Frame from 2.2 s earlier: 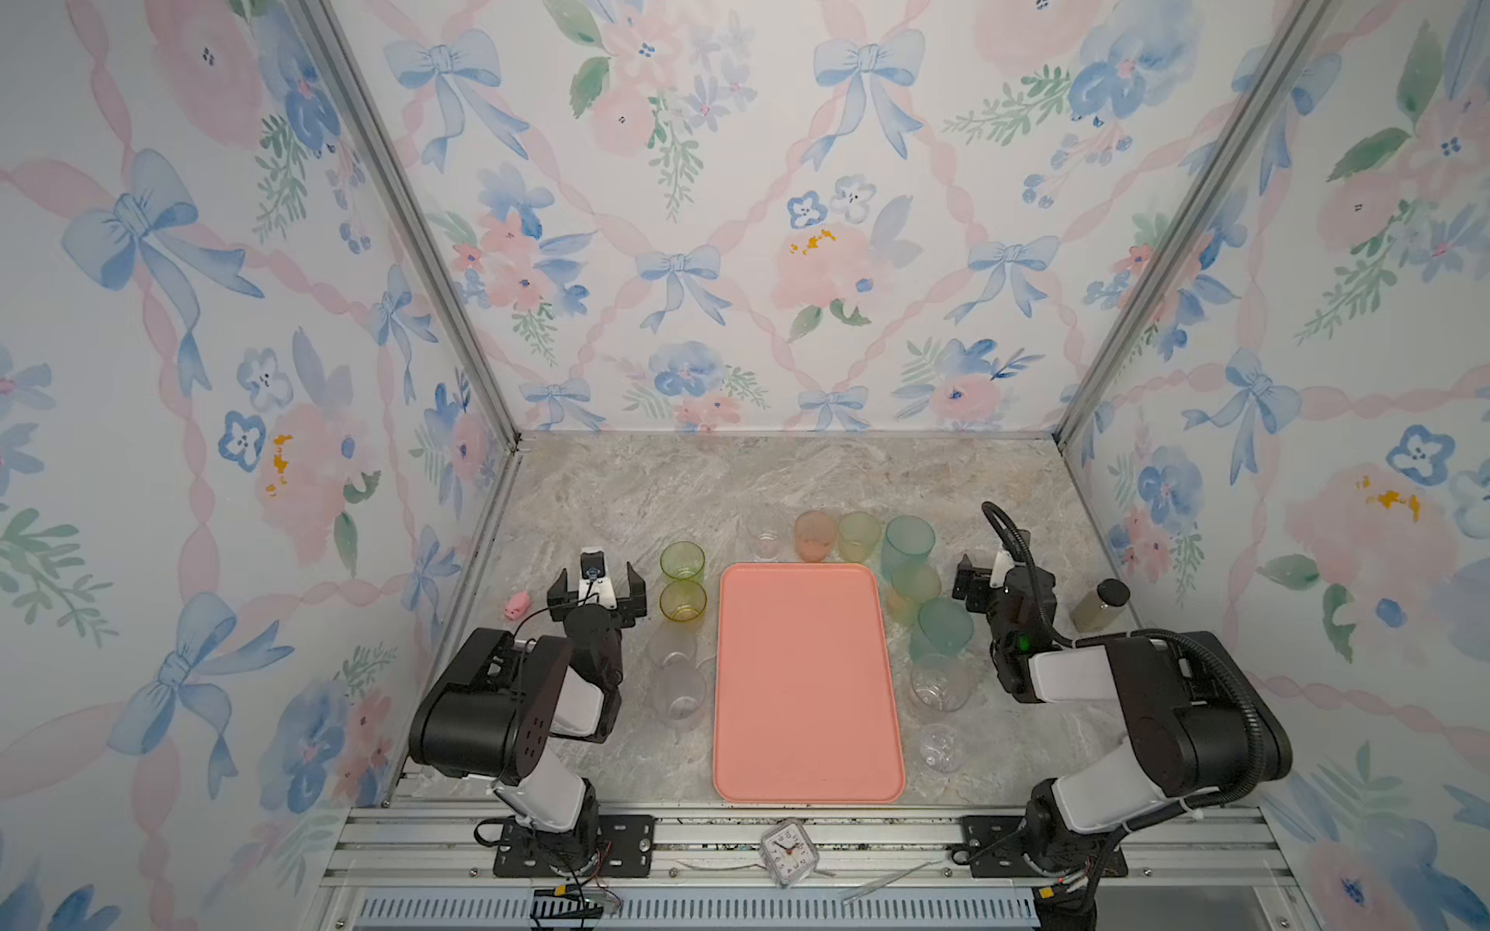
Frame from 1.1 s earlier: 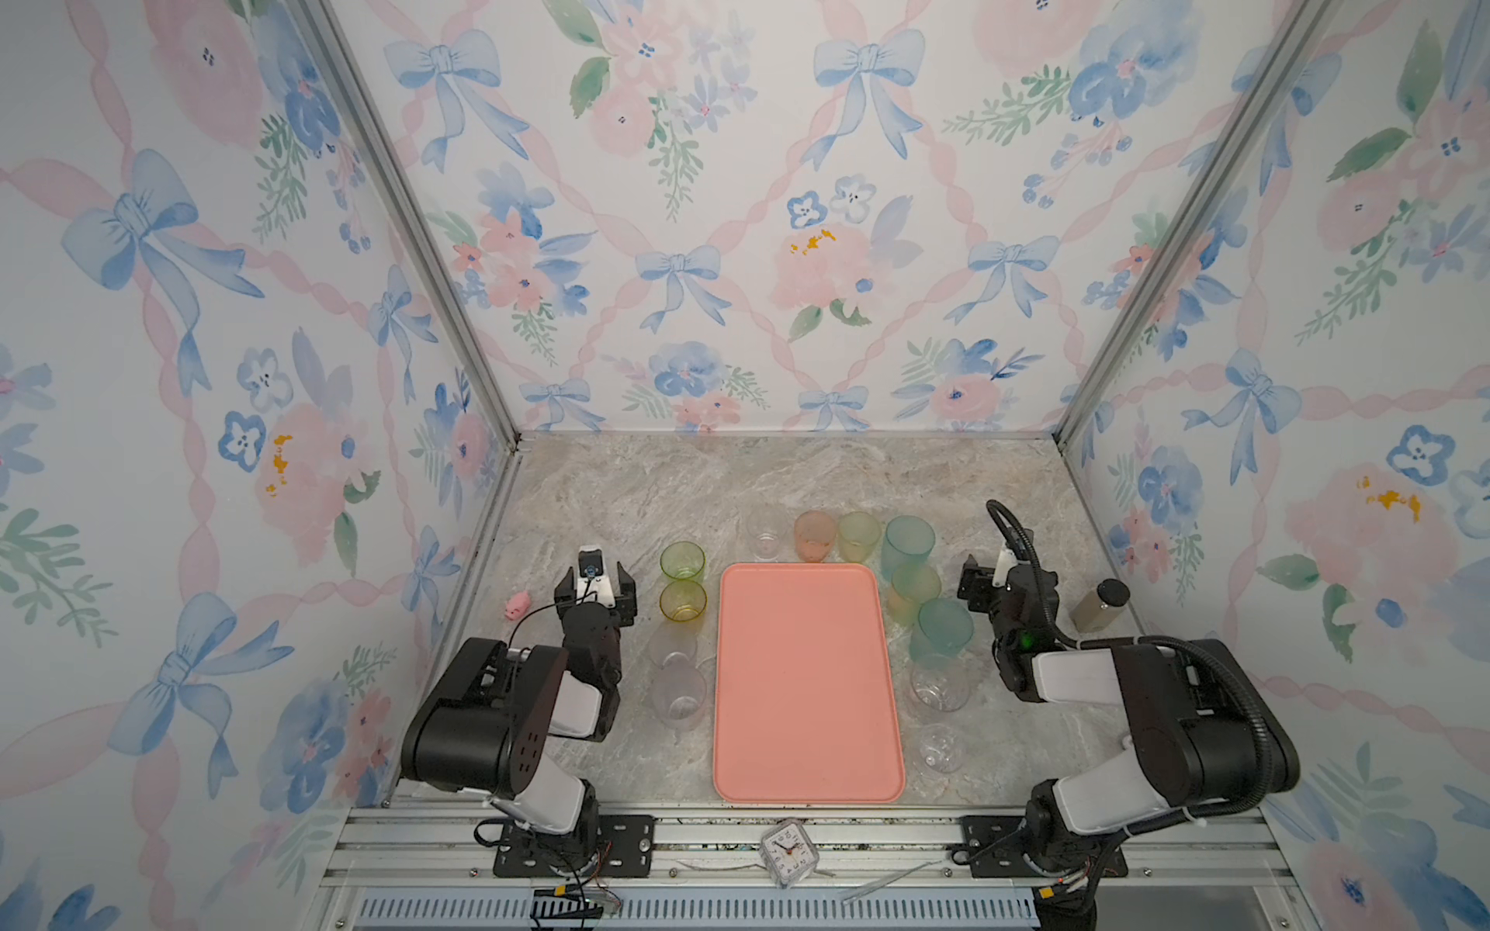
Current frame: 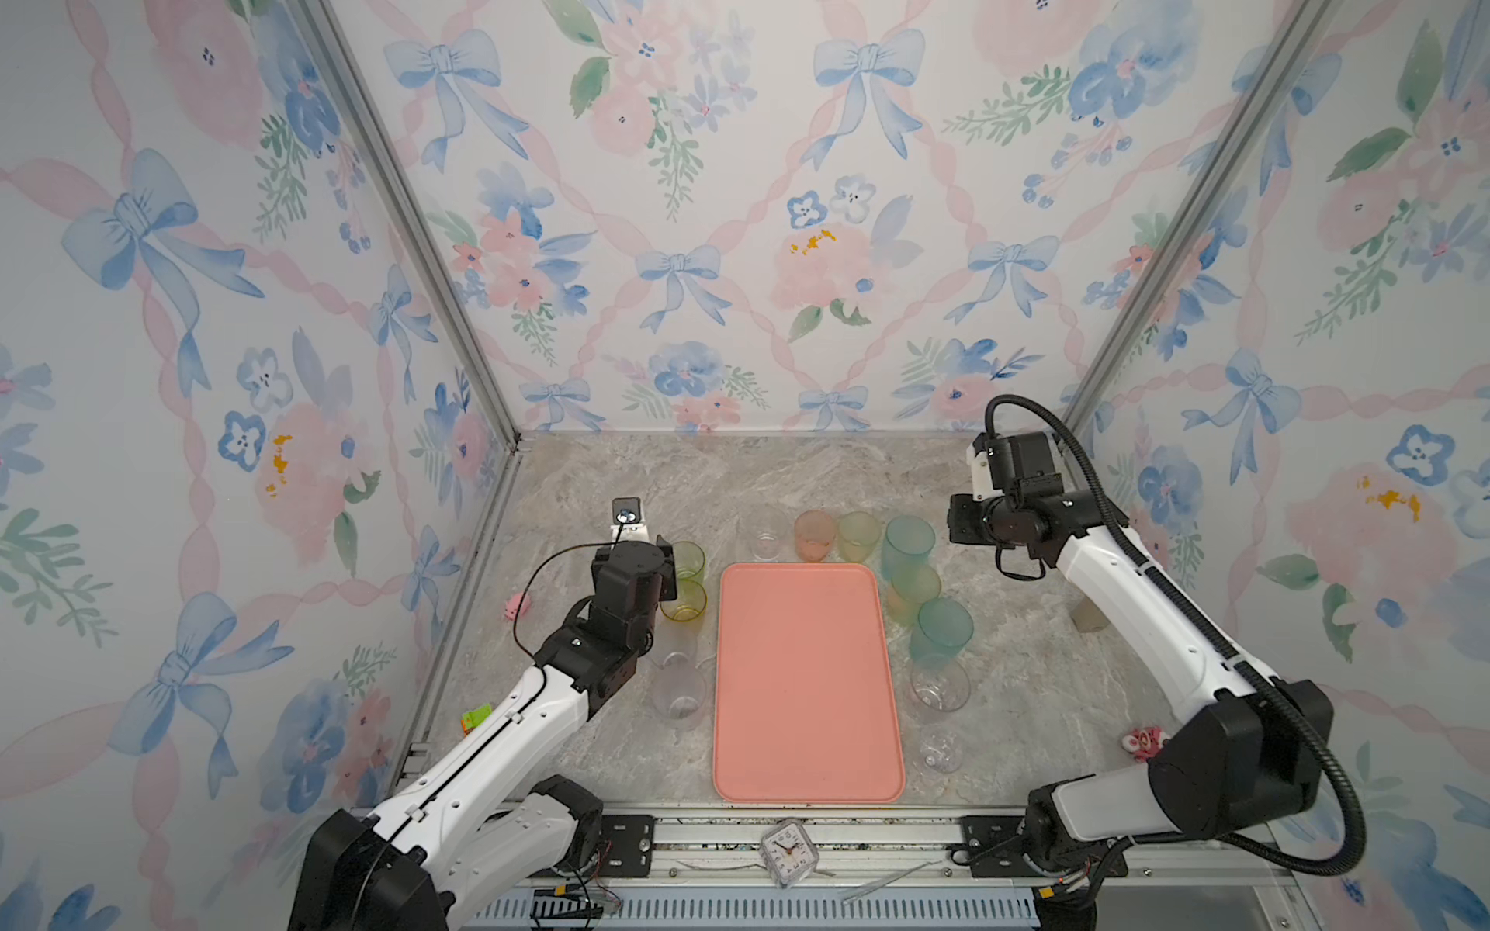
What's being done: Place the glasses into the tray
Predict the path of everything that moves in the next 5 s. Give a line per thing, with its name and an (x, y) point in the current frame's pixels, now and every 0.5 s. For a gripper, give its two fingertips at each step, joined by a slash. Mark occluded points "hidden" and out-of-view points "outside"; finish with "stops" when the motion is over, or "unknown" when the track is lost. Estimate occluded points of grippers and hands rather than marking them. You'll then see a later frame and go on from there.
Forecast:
teal glass: (906, 549) (906, 549) (906, 549) (904, 546) (905, 537) (896, 517) (831, 520) (762, 571) (745, 574) stops
robot's right gripper: (950, 519)/(969, 520) (937, 530)/(952, 531) (924, 530)/(935, 531) (922, 529)/(931, 529) (927, 531)/(929, 530) (951, 498)/(952, 498) (847, 505)/(848, 505) (775, 549)/(776, 548) (762, 549)/(763, 548) stops

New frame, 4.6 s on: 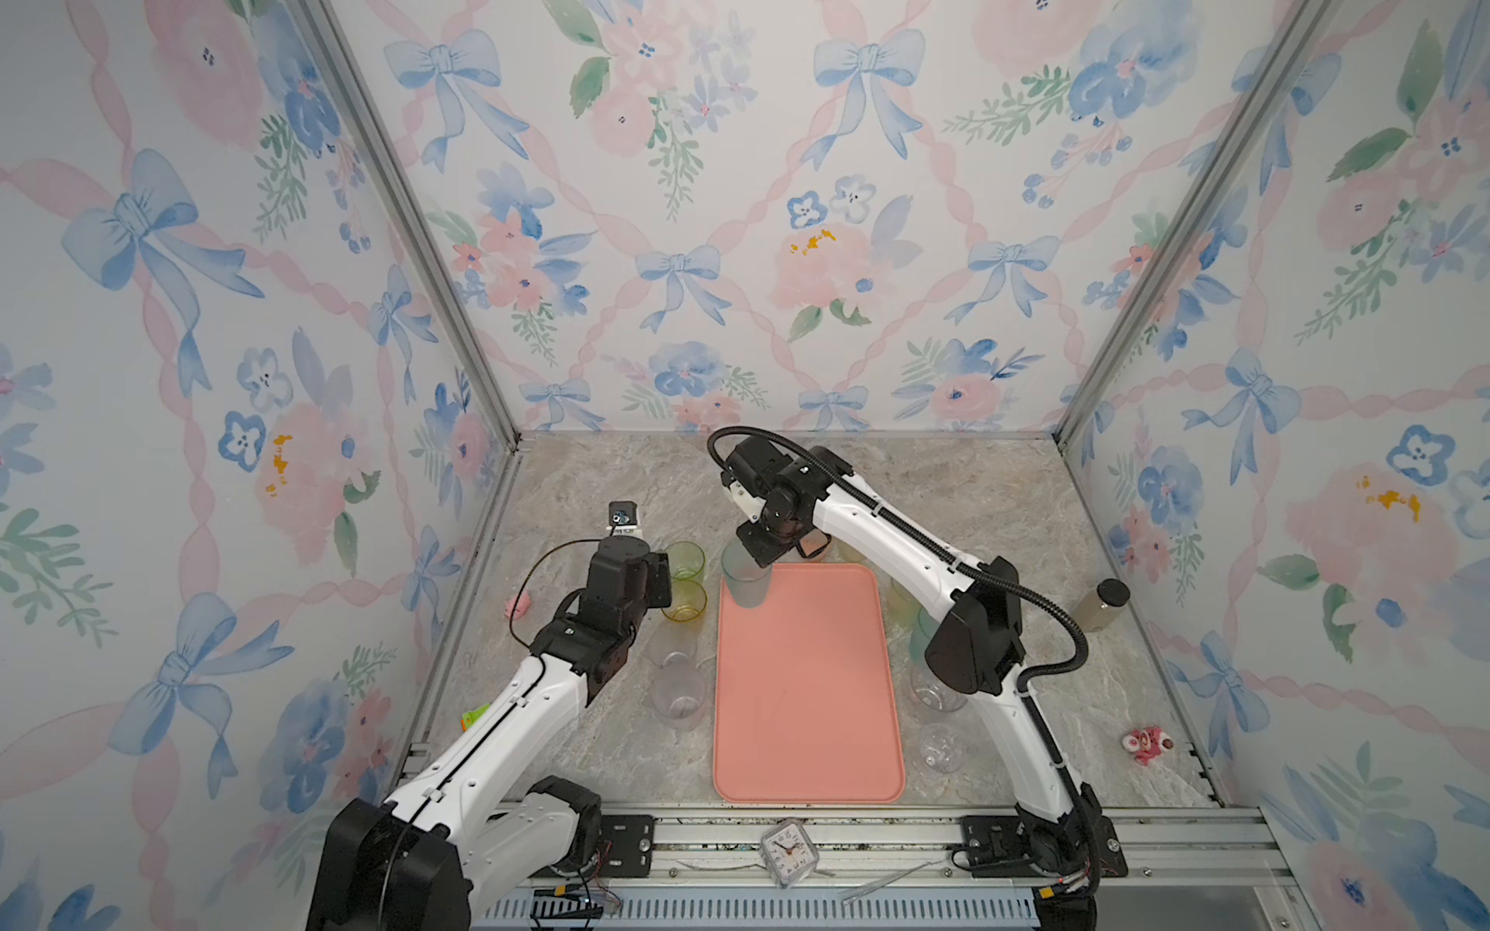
robot's right gripper: (764, 547)/(765, 546) (761, 547)/(762, 546) (762, 542)/(763, 542) (755, 546)/(767, 539) (763, 524)/(782, 513) (892, 549)/(915, 542) (957, 598)/(979, 597) (973, 614)/(987, 615) (966, 615)/(976, 617) stops

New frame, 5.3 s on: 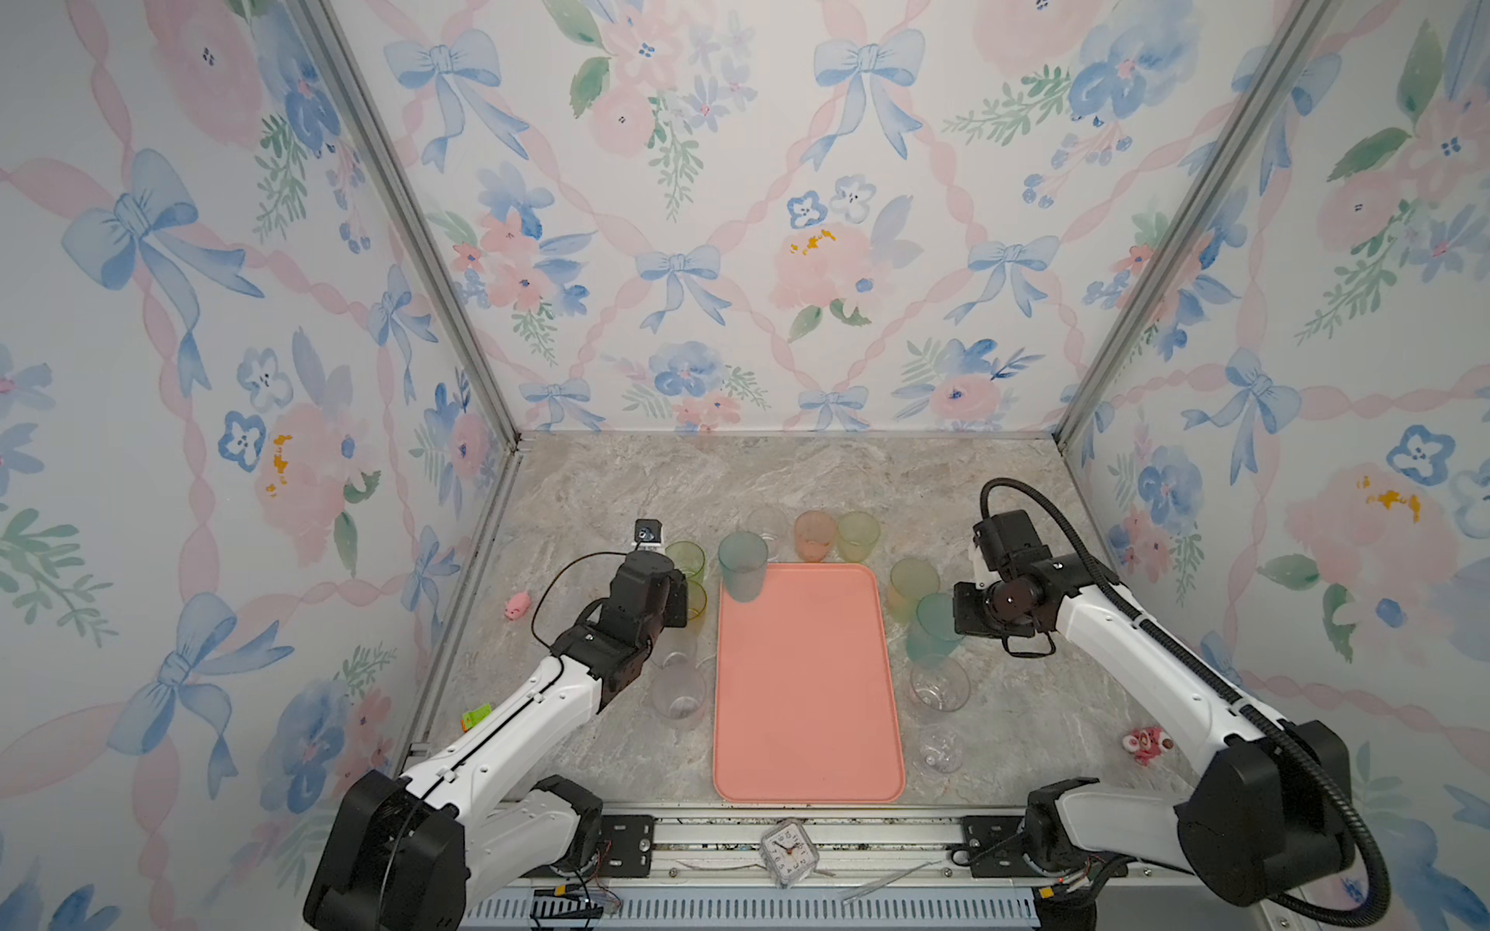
teal glass: (936, 626) (945, 626) (956, 617) (946, 570) (880, 540) (820, 547) (798, 553) (793, 560) stops
robot's right gripper: (965, 621)/(968, 621) (968, 624)/(969, 624) (991, 617)/(992, 617) (1010, 550)/(1011, 550) (897, 529)/(898, 529) (841, 532)/(841, 532) (820, 534)/(820, 534) (814, 541)/(815, 541) (810, 544)/(811, 543) stops

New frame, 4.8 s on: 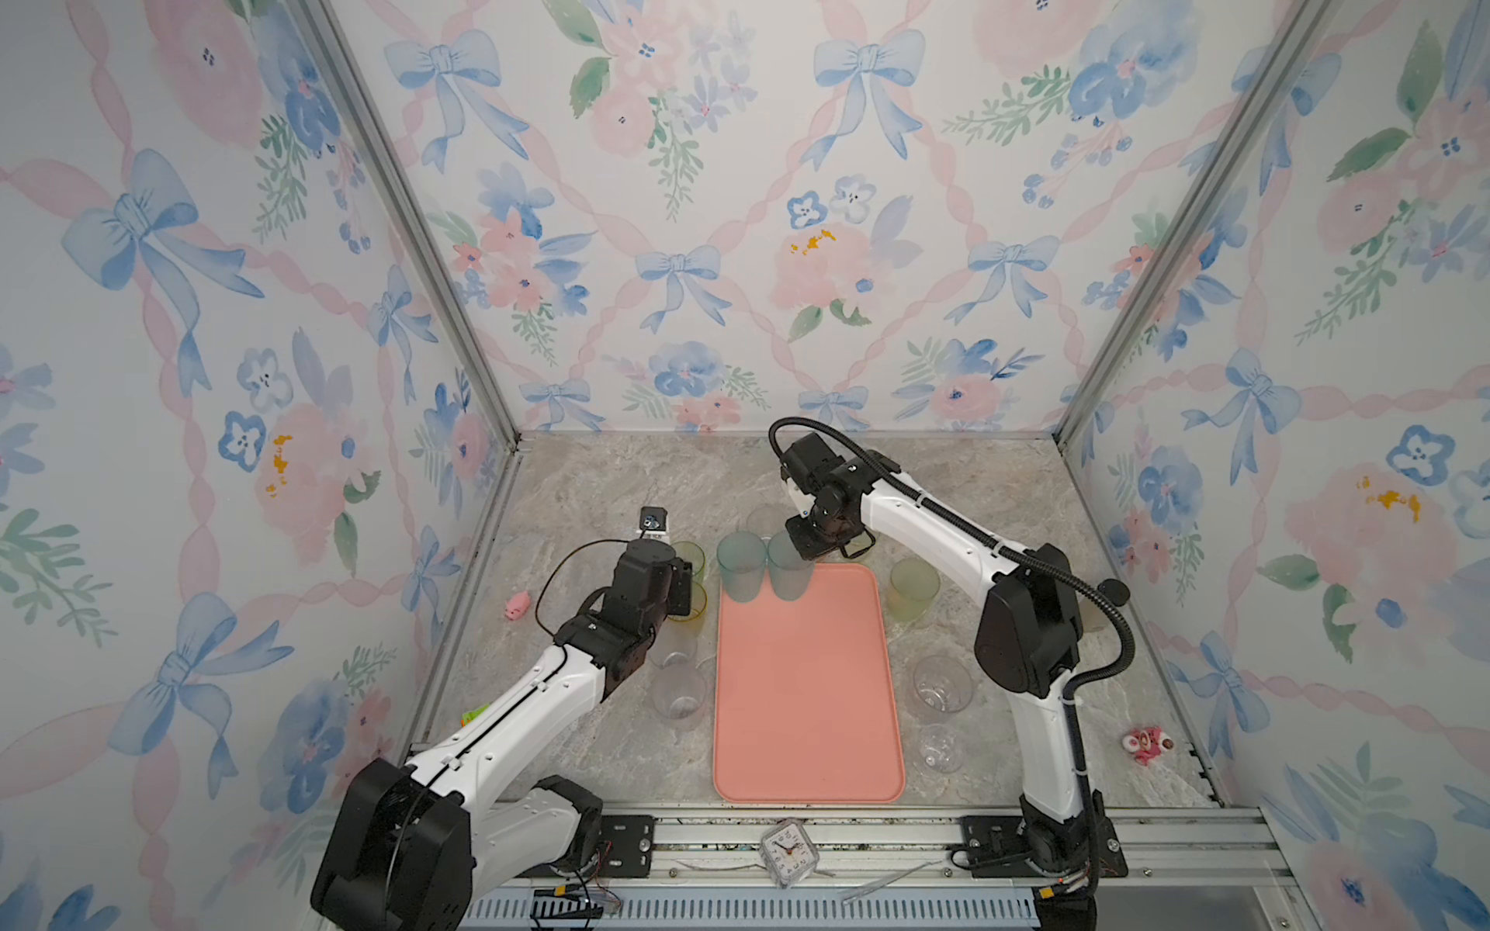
large clear glass: (938, 684) (938, 684) (938, 684) (938, 684) (938, 684) (938, 684) (938, 684) (938, 684) (936, 686) (943, 668) (928, 634)
robot's left gripper: (651, 562)/(682, 562) (648, 563)/(679, 564) (668, 563)/(697, 567) (842, 580)/(867, 599) (893, 628)/(912, 649) (912, 642)/(928, 660) (916, 652)/(929, 666) (920, 660)/(929, 669) (925, 665)/(926, 666) (927, 653)/(927, 653) (928, 621)/(928, 621)
robot's right gripper: (805, 548)/(815, 544) (803, 548)/(820, 541) (843, 534)/(866, 527) (963, 549)/(990, 552) (998, 552)/(1024, 559) stops

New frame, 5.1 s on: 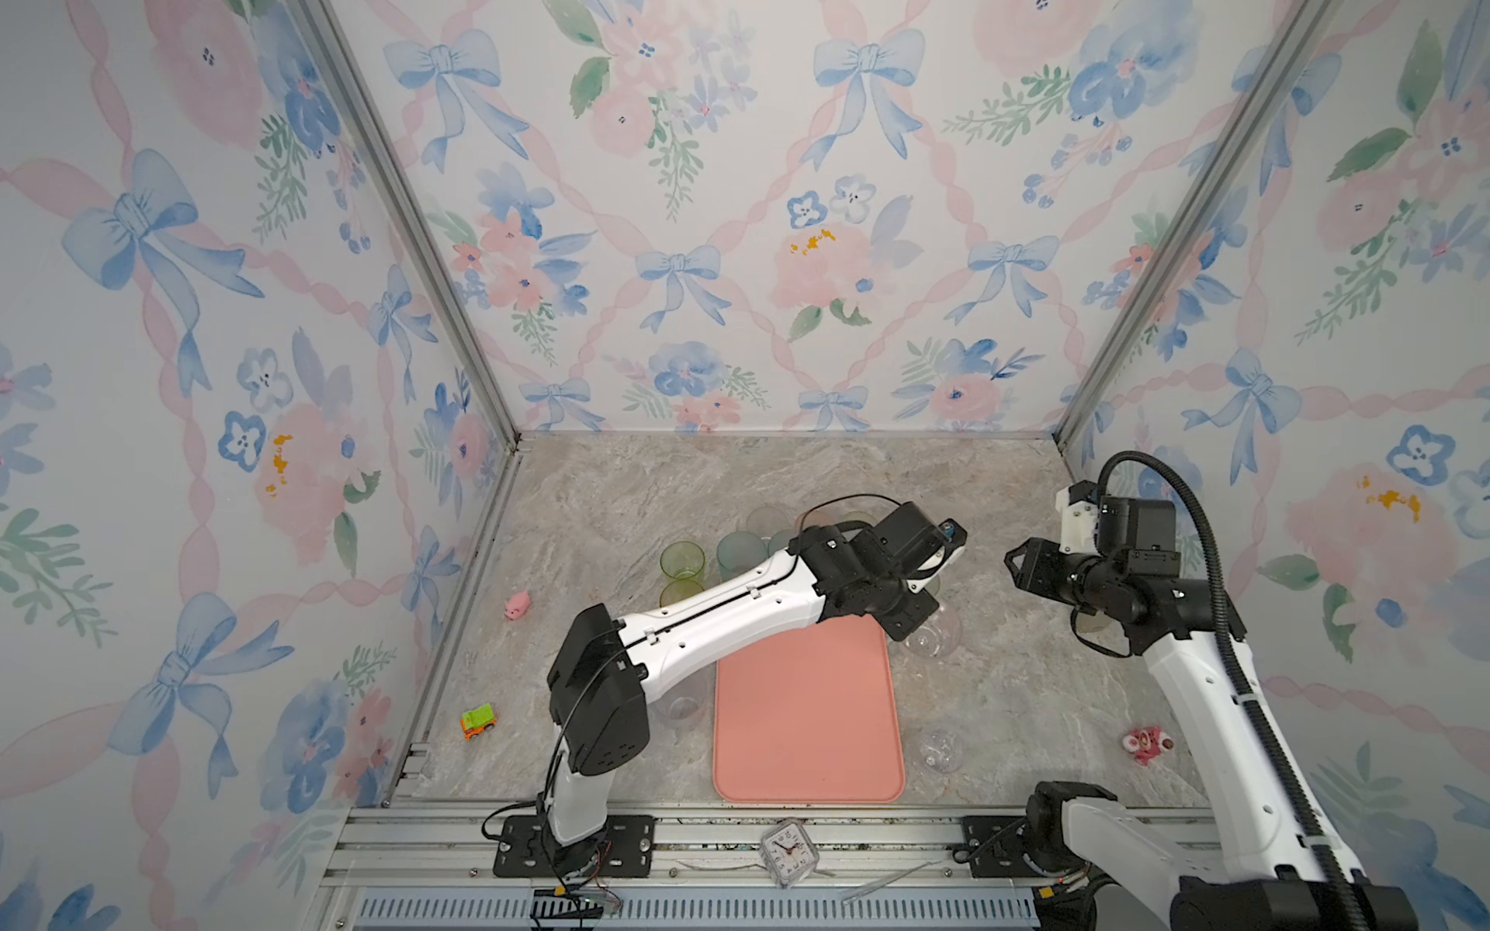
large clear glass: (922, 624) (858, 589) stops
robot's left gripper: (911, 602)/(912, 602) (840, 571)/(840, 571) (843, 567)/(843, 567) (839, 556)/(839, 556) (840, 556)/(840, 556) (840, 554)/(841, 554) (840, 550)/(845, 554) (839, 541)/(847, 547) (850, 501)/(857, 505) (774, 518)/(783, 521) (746, 526)/(755, 529)
robot's right gripper: (1007, 557)/(1033, 565) (1000, 559)/(1025, 566) (992, 561)/(1017, 568) (992, 562)/(1017, 568) (990, 563)/(1015, 569) (989, 563)/(1014, 569) (988, 563)/(1013, 570) (985, 564)/(1010, 570) (966, 572)/(989, 576) (951, 579)/(968, 581) (936, 572)/(949, 573)

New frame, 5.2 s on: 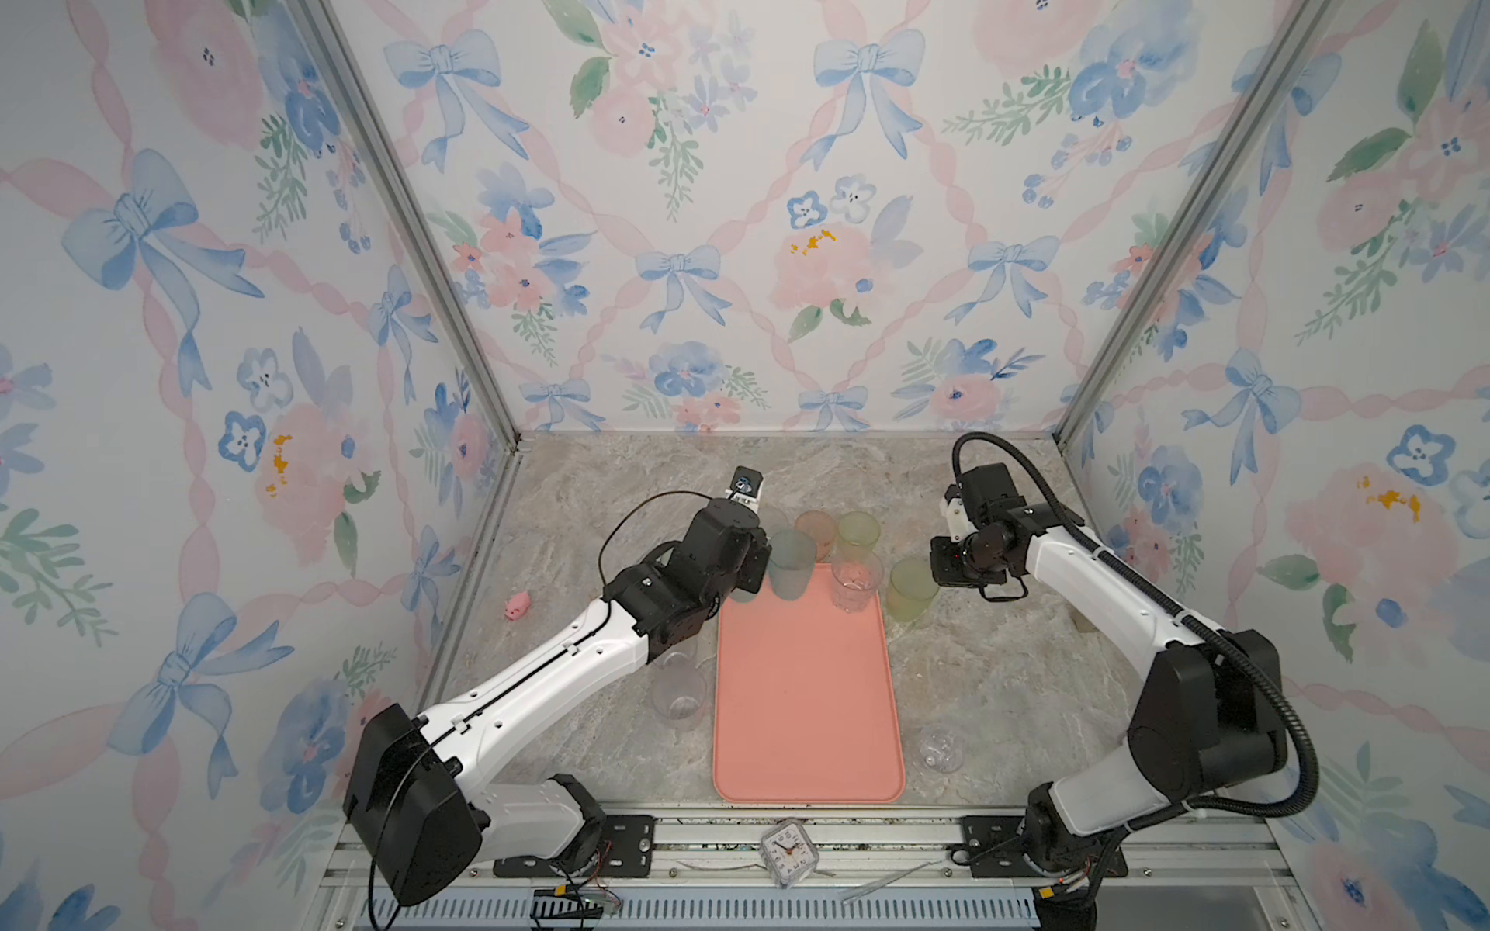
pale yellow glass: (913, 591) (910, 589) (909, 589) (907, 588) (908, 581) (914, 566) (839, 597) (782, 609) (750, 614) stops
robot's left gripper: (741, 528)/(750, 531) (736, 529)/(746, 532) (735, 532)/(745, 535) (733, 534)/(743, 537) (730, 535)/(739, 538) (722, 544)/(731, 547) (699, 529)/(710, 531) (689, 526)/(702, 528) (681, 524)/(695, 526) stops
robot's right gripper: (933, 574)/(944, 574) (929, 575)/(938, 576) (930, 579)/(937, 579) (929, 576)/(931, 576) (937, 575)/(938, 575) (951, 558)/(951, 558) (862, 579)/(863, 579) (790, 602)/(790, 602) (766, 600)/(767, 599) stops

